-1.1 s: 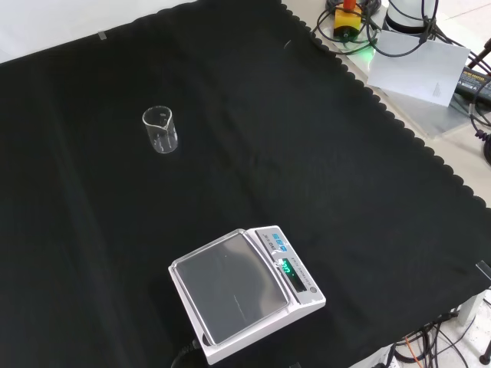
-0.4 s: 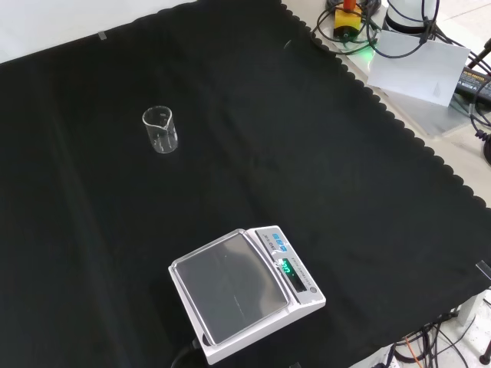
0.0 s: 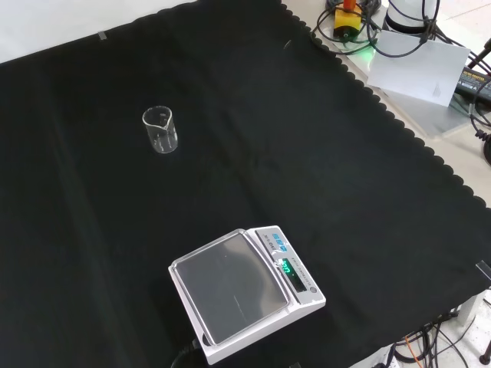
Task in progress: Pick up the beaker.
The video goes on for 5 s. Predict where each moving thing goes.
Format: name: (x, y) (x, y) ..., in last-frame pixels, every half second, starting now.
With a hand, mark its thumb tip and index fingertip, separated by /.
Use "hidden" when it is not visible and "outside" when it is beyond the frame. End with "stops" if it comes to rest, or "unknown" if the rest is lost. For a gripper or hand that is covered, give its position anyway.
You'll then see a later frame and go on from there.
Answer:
five-fingered robot hand: outside outside (229, 76)/(149, 52) (204, 114)/(127, 93) (191, 123)/(120, 102) (187, 132)/(120, 113) (182, 142)/(118, 125) (185, 147)/(124, 137) (181, 145)/(131, 135) (178, 142)/(138, 132) (176, 140)/(141, 130)

